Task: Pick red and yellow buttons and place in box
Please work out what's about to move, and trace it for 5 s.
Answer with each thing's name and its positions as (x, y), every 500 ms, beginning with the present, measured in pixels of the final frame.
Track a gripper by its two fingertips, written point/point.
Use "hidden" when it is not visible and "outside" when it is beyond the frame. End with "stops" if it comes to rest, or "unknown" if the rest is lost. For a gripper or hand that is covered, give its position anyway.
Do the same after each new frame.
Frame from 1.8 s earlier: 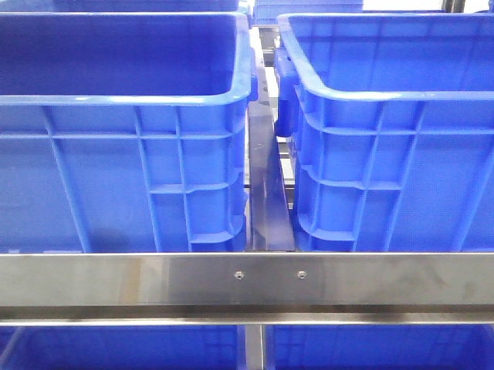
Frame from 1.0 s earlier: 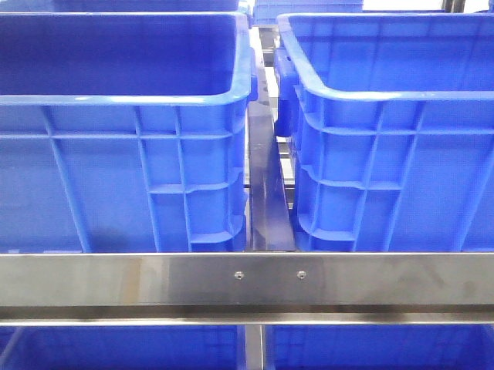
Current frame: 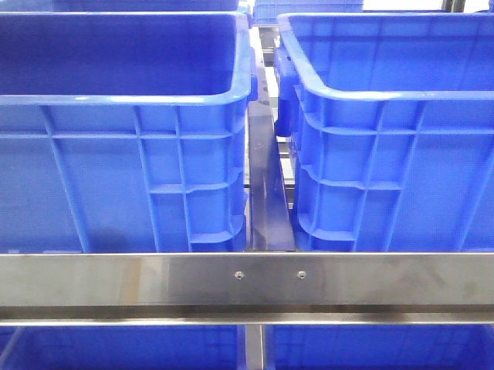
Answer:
left gripper: outside outside (11, 46)/(74, 44) (74, 109)/(127, 106) (89, 146)/(123, 146) outside outside outside outside outside outside

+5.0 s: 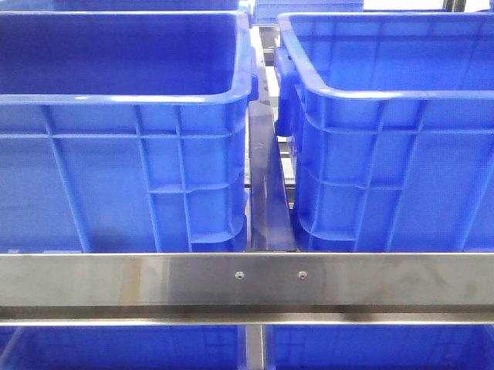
red push button: hidden hidden hidden hidden hidden (317, 1) (320, 1) (328, 2) (395, 10) (426, 52) hidden
right gripper: outside outside outside outside outside outside outside outside outside (403, 65)/(431, 66) (395, 81)/(423, 82)

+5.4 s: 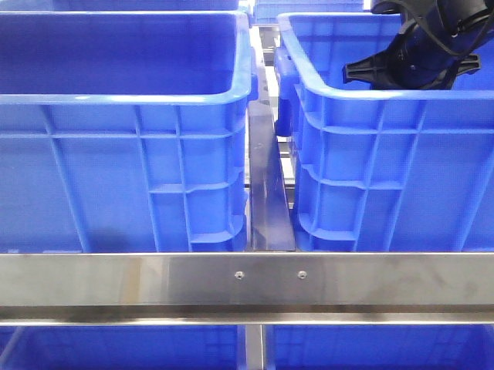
right gripper: (384, 102)/(412, 103) (379, 100)/(421, 102) (373, 98)/(430, 100) outside outside outside outside outside outside outside outside

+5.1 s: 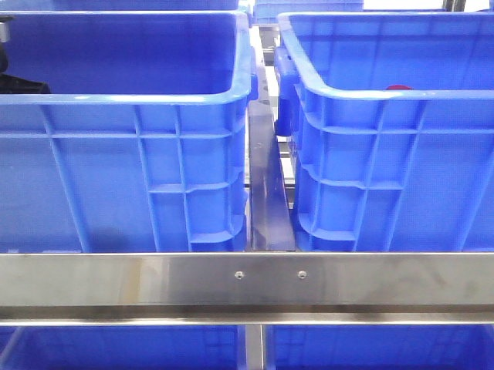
left gripper: (0, 143)/(17, 143) (1, 88)/(23, 82) (2, 34)/(29, 22) outside outside outside outside outside outside outside outside

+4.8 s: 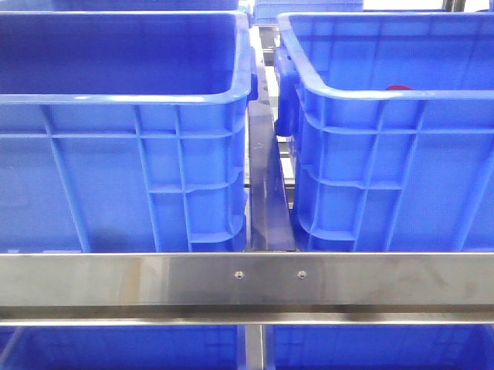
yellow push button: hidden hidden hidden hidden hidden (488, 85) hidden hidden hidden (480, 99) (480, 99)
right gripper: outside outside outside outside outside (479, 78)/(492, 79) (467, 93)/(492, 95) (464, 97)/(492, 99) (458, 79)/(492, 82) outside outside

